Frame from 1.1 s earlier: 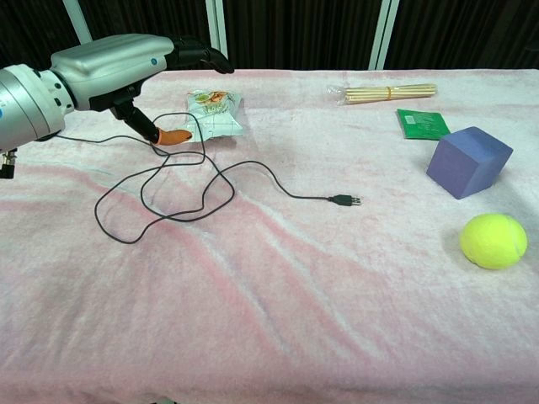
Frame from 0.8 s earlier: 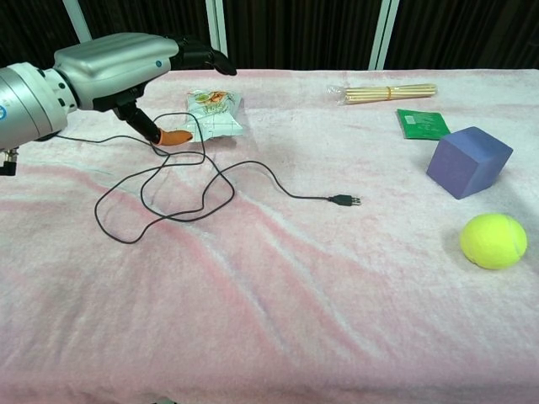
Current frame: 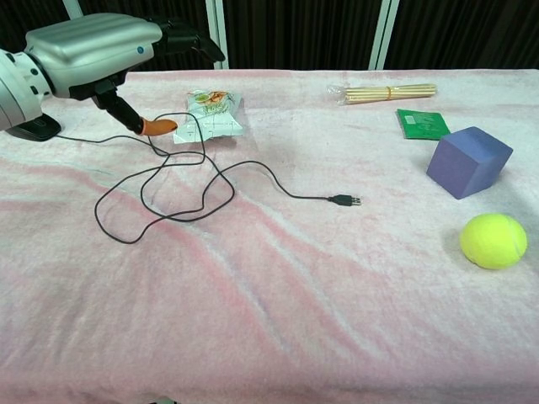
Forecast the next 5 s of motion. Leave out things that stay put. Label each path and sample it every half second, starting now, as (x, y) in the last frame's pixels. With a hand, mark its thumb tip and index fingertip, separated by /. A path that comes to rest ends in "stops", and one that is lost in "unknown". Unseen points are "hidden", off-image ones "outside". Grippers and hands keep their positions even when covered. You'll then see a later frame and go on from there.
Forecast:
black USB plug of mouse cable: (344, 200) (344, 200) (344, 200) (344, 200) (344, 200) (344, 200) (343, 199) (340, 191) (337, 159) (269, 119) (214, 109)
five-fingered robot hand: (176, 125)/(223, 59) (173, 119)/(207, 67) (235, 152)/(257, 120) (298, 182)/(311, 160) (336, 202)/(344, 183) (356, 205)/(360, 187) (351, 208)/(354, 193) (345, 201)/(345, 189) (341, 169)/(344, 158) (273, 129)/(278, 118) (217, 120)/(224, 107)

